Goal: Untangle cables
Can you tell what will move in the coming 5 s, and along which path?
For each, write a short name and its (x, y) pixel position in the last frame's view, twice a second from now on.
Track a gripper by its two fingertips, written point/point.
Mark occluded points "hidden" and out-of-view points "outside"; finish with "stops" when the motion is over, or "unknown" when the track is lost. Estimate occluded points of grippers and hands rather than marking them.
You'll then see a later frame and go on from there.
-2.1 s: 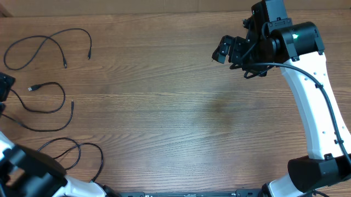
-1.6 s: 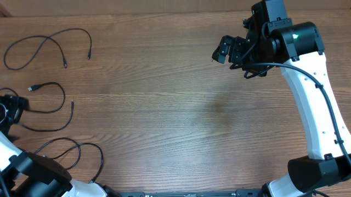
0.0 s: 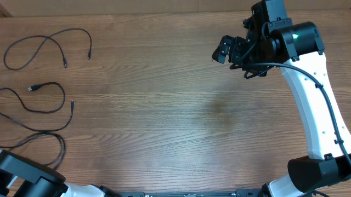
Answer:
robot's left gripper: outside outside outside outside (104, 76)/(126, 64) (130, 84)/(161, 84) stops
robot's right gripper: (216, 58)/(243, 67) (216, 58)/(243, 67) (216, 58)/(243, 67) (216, 58)/(243, 67) (216, 58)/(243, 67) (211, 58)/(237, 67) (230, 76)/(261, 85) (238, 115)/(274, 121) (239, 131)/(273, 138) (237, 120)/(271, 123) (256, 119)/(286, 118)

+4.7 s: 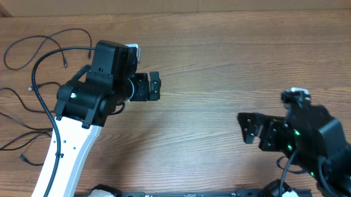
robot's left gripper: (128, 84)/(159, 83) (128, 84)/(159, 83) (128, 84)/(159, 83) (128, 84)/(159, 83) (128, 84)/(159, 83) (128, 84)/(159, 83) (128, 84)/(159, 83) (128, 84)/(159, 83) (128, 84)/(159, 83) (127, 85)/(158, 84) (115, 108)/(145, 105)
robot's right gripper: (243, 118)/(275, 121) (255, 120)/(285, 117) (251, 111)/(282, 103) (250, 109)/(280, 102) (250, 110)/(279, 107) (254, 110)/(283, 109) (256, 110)/(287, 109) stops

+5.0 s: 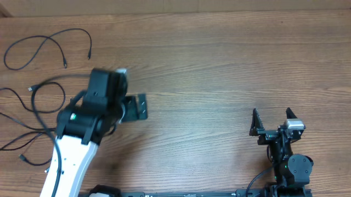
robot's left gripper: (115, 108)/(145, 105) (110, 119)/(138, 117) (117, 114)/(144, 120) (111, 111)/(139, 117) (108, 113)/(137, 119) (100, 115)/(129, 116) stops

